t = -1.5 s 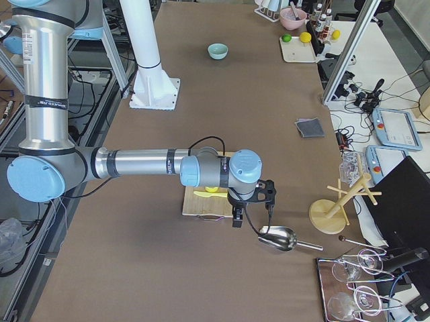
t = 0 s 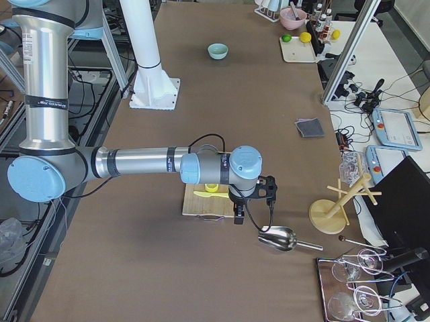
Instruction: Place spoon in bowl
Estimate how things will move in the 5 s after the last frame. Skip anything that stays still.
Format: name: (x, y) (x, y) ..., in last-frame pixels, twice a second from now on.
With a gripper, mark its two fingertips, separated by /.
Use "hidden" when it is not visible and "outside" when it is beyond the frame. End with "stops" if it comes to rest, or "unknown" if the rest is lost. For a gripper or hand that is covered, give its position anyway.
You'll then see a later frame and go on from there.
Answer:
robot's left gripper: outside outside outside outside outside outside/(240, 0) (241, 12)/(239, 15) (229, 31)/(227, 33) (221, 41)/(217, 42) (216, 46)/(213, 48) (216, 48)/(213, 50)
robot's right gripper: (238, 195)/(238, 219) (241, 193)/(241, 217) (241, 192)/(241, 216) (241, 191)/(241, 215) (243, 190)/(244, 213) (246, 184)/(247, 207) (248, 180)/(249, 203) (248, 177)/(248, 200) (248, 176)/(248, 198) (247, 175)/(247, 198) (245, 167)/(247, 189)

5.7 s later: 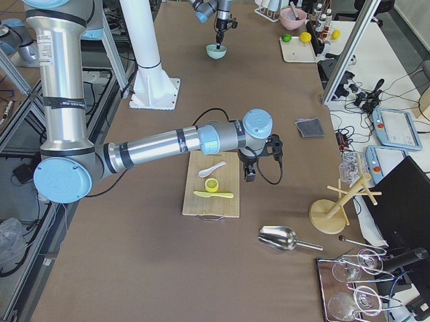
pale green bowl: (216, 51) (227, 61) (238, 72) (245, 81) (247, 87) stops
robot's left gripper: (215, 51)/(215, 51) (225, 56)/(225, 56) (235, 70)/(235, 70) (243, 81)/(243, 82) (243, 84)/(243, 84) (241, 85)/(241, 86) (242, 80)/(243, 84) (249, 61)/(247, 68) (252, 53)/(249, 58) stops
robot's right gripper: (242, 155)/(246, 176) (240, 149)/(242, 169) (238, 146)/(239, 165) (237, 144)/(239, 163) (238, 143)/(240, 161) (238, 142)/(240, 161) (237, 141)/(240, 160) (232, 143)/(237, 161) (224, 144)/(231, 160) (220, 153)/(229, 168) (218, 158)/(226, 173)

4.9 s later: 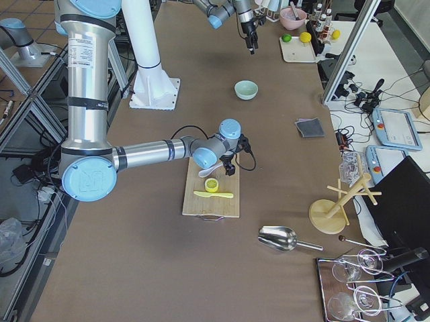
white soup spoon: (211, 170) (211, 170) (211, 170) (211, 170) (211, 167) (219, 150) (230, 126) (242, 106) (255, 85) stops
robot's left gripper: (254, 51)/(250, 56) (253, 51)/(250, 57) (253, 52)/(249, 57) (253, 52)/(249, 57) (253, 52)/(249, 57) (253, 52)/(250, 57) (258, 45)/(254, 52) (260, 34)/(256, 42) (261, 28)/(257, 36) stops
robot's right gripper: (218, 158)/(227, 173) (216, 158)/(223, 173) (212, 158)/(220, 172) (213, 162)/(218, 172) (216, 165)/(217, 168) (220, 153)/(222, 156) (236, 119)/(237, 122) (252, 90)/(253, 93) (262, 82)/(262, 84) stops

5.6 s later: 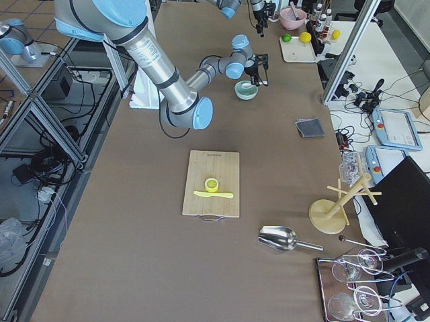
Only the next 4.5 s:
robot's left gripper: (262, 30)/(259, 38) (262, 30)/(259, 39) (263, 30)/(259, 39) (266, 20)/(263, 27) outside/(262, 7) outside/(256, 1) outside/(252, 1) outside outside outside
robot's right gripper: (258, 84)/(258, 86) (255, 84)/(255, 87) (261, 76)/(261, 87) (273, 85)/(274, 98) (275, 128)/(278, 145) (259, 180)/(264, 202) (241, 205)/(245, 228) (242, 208)/(245, 233) stops

